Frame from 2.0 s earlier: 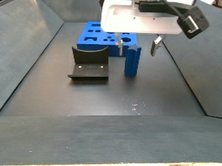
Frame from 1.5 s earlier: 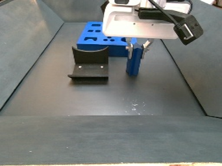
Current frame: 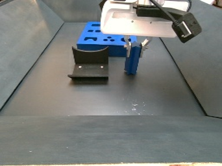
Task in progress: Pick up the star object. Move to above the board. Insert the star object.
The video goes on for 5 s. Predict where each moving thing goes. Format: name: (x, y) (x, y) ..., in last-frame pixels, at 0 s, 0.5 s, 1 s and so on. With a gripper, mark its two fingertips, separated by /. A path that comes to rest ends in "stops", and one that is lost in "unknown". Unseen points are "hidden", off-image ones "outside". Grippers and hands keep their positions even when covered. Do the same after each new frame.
blue star peg: (133, 58) (140, 44) (146, 30) (151, 17) (146, 7) (143, 1) hidden hidden hidden hidden (124, 2)
gripper: (127, 56)/(139, 56) (132, 49)/(145, 49) (140, 31)/(153, 32) (148, 8)/(163, 9) outside outside outside outside outside outside outside

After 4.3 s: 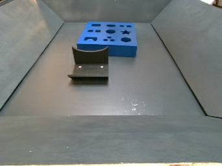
blue star peg: hidden (124, 2) (124, 5) (124, 12) (127, 17) (129, 20) (129, 20) (128, 20) stops
gripper: outside outside outside (119, 8)/(128, 8) (121, 15)/(130, 16) (125, 16)/(134, 16) (125, 17)/(134, 17) (125, 17)/(134, 17) (121, 16)/(130, 16) stops

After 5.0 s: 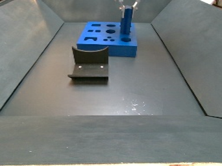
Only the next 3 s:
blue star peg: (127, 20) (128, 21) (128, 21) (129, 23) (129, 27) (129, 30) (129, 33)
gripper: (123, 17)/(132, 17) (124, 17)/(133, 17) (124, 17)/(133, 18) (125, 19)/(134, 20) (125, 23)/(134, 24) (125, 26)/(133, 27) (125, 29)/(133, 31)

